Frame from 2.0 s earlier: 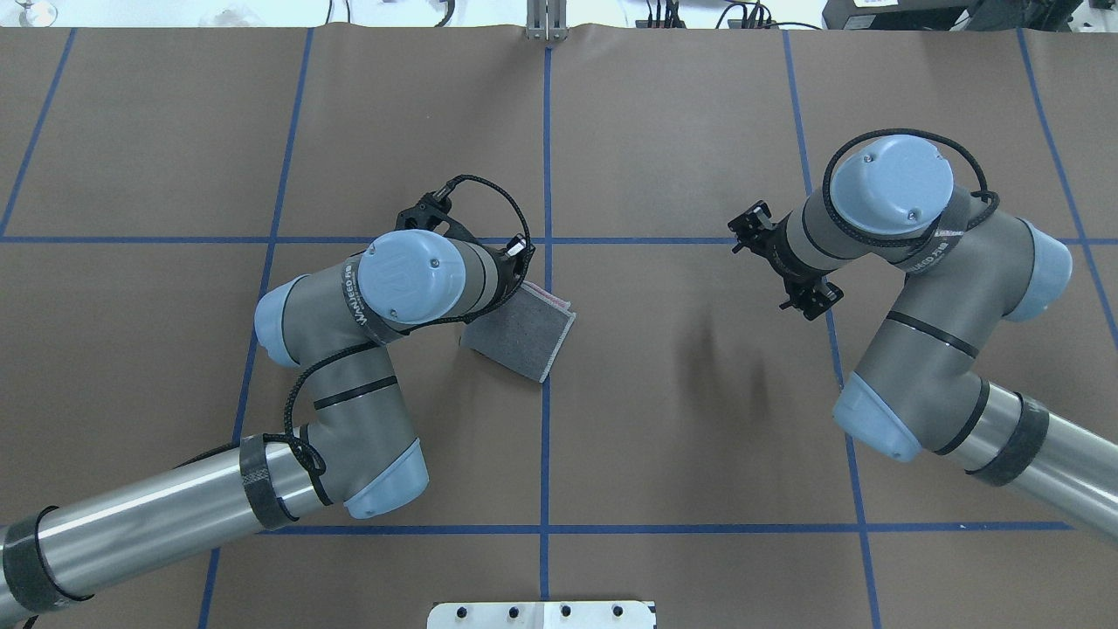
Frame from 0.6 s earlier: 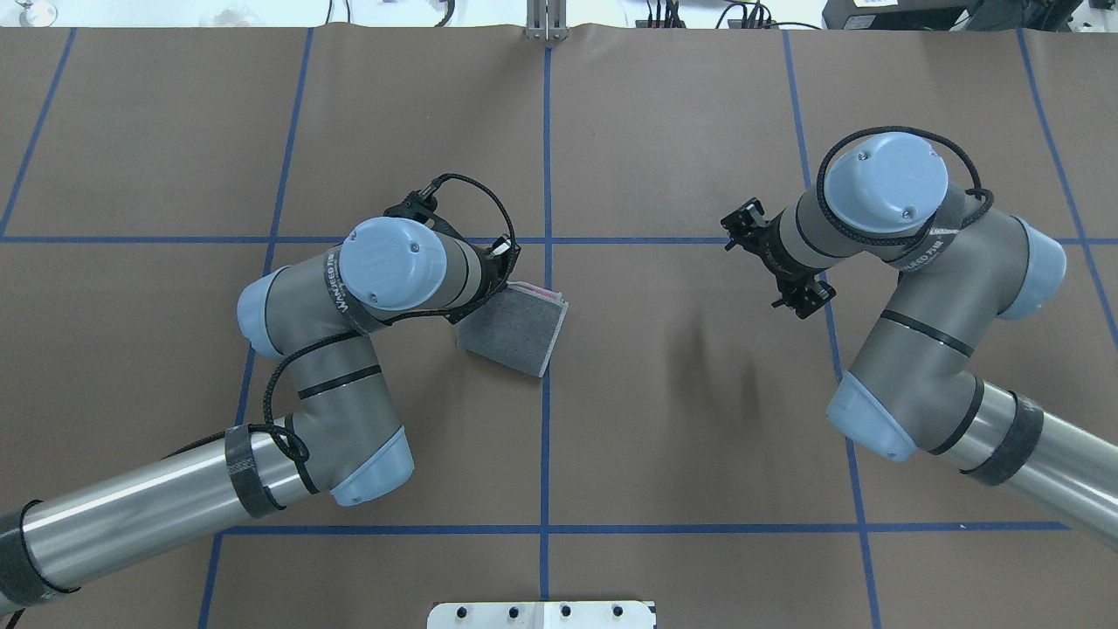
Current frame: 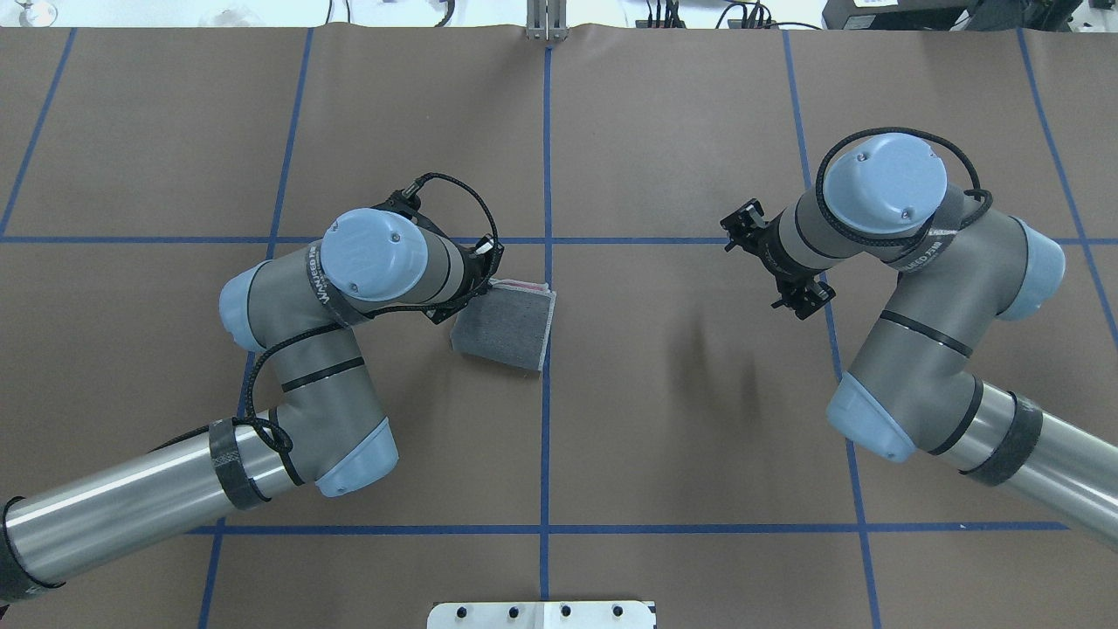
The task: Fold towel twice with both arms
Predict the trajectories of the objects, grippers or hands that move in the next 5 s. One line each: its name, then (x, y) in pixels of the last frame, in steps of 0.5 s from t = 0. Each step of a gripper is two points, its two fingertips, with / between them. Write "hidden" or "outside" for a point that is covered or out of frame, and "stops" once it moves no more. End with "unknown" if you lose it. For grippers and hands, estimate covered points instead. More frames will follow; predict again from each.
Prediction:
folded grey towel: (503, 323) (503, 323) (503, 323) (503, 323) (503, 323) (497, 326) (487, 330) (470, 338) (461, 342) stops
robot's left gripper: (486, 287)/(487, 286) (461, 294)/(490, 260) (458, 304)/(500, 256) (480, 310)/(510, 276) (492, 308)/(494, 307) (474, 327)/(474, 327) (459, 339)/(459, 339) (429, 357)/(429, 357) (417, 361)/(417, 361) (425, 347)/(425, 347) (425, 318)/(425, 318)

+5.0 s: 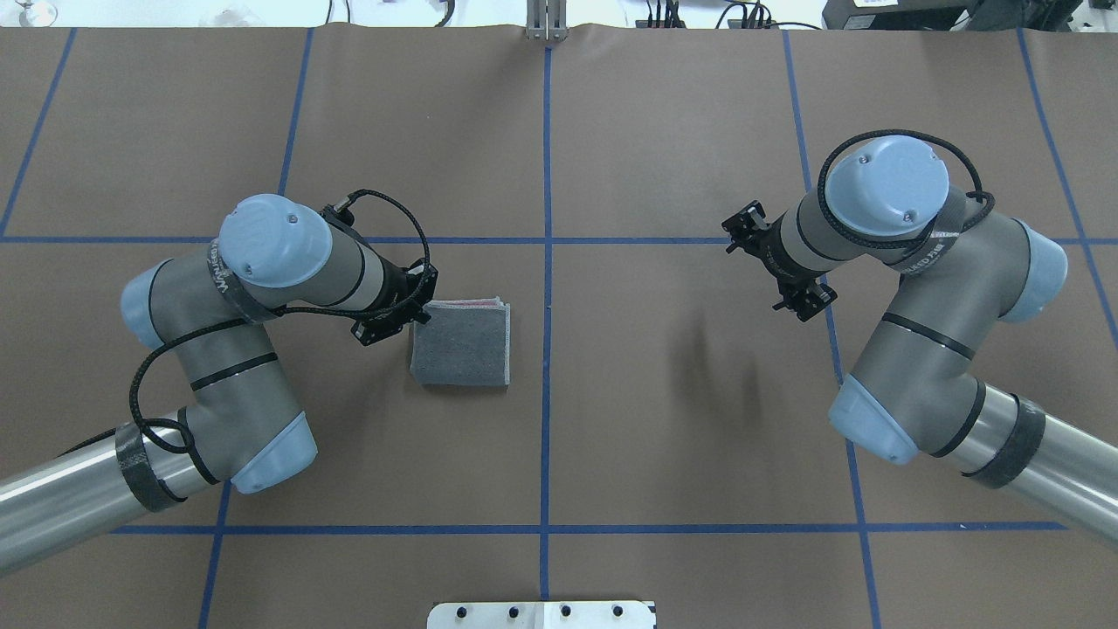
robot's left gripper: (425, 317)/(425, 317) (412, 267)/(412, 267) (349, 227)/(358, 217) (179, 203)/(232, 174) outside/(37, 214) outside outside outside outside outside outside
robot's right gripper: (736, 251)/(779, 302) (737, 247)/(780, 299) (767, 212)/(816, 260) (858, 163)/(918, 201) (999, 157)/(1070, 175) outside outside outside outside outside outside

